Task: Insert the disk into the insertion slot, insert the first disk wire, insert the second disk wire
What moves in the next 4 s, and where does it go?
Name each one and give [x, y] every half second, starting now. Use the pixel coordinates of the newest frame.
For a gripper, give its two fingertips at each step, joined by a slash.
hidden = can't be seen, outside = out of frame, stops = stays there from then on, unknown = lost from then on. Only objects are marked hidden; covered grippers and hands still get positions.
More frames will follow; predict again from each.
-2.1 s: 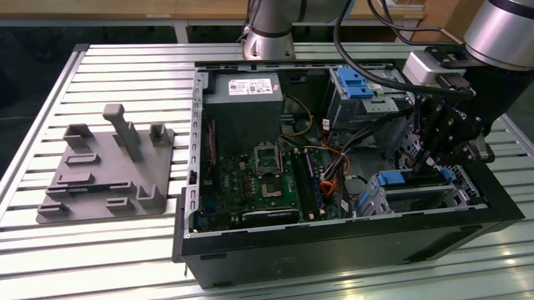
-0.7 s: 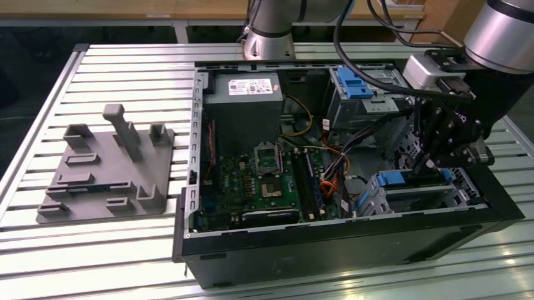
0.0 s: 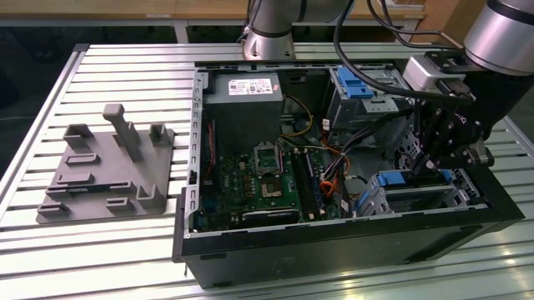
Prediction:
gripper: [418, 172]/[419, 175] [418, 173]/[420, 176] [418, 173]/[421, 177] [421, 163]/[428, 173] [428, 155]/[435, 165] [431, 150]/[439, 160] stops

